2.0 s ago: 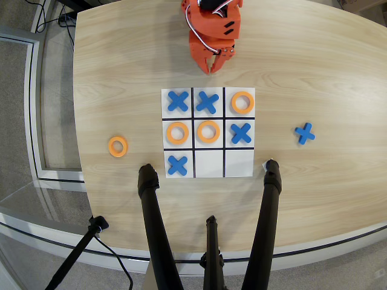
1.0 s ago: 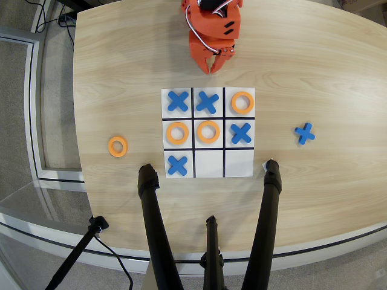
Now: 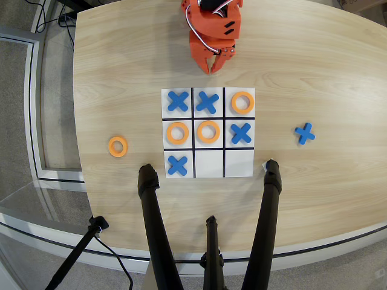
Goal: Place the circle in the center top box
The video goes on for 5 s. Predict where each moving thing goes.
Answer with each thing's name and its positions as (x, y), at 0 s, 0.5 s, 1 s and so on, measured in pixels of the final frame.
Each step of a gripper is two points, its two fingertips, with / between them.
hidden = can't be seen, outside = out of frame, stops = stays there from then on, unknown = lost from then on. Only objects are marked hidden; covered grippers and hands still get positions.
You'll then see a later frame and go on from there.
orange ring: (118, 147) (118, 147) (118, 147) (118, 147) (118, 147) hidden hidden hidden hidden hidden (206, 136)
gripper: (209, 71)/(209, 71) (201, 75)/(214, 76) (171, 106)/(194, 114) (140, 134)/(161, 145) (124, 148)/(142, 160) (116, 149)/(132, 160) (117, 144)/(132, 156) (126, 136)/(128, 138) (125, 149)/(127, 151) (184, 143)/(187, 144) (217, 138)/(220, 139)

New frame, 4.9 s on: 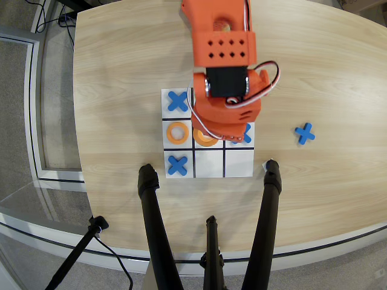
orange ring: (206, 134) (206, 145) (206, 155) (207, 166) (207, 164) (208, 164) hidden (208, 164) stops
gripper: (216, 136)/(218, 136) (219, 154)/(222, 155) (221, 165)/(223, 165) (215, 169)/(217, 170) (215, 166)/(217, 167) (216, 166)/(222, 168) (206, 175)/(219, 179) (208, 109)/(222, 111) (206, 82)/(218, 83) (197, 70)/(197, 70) (156, 42)/(156, 42)

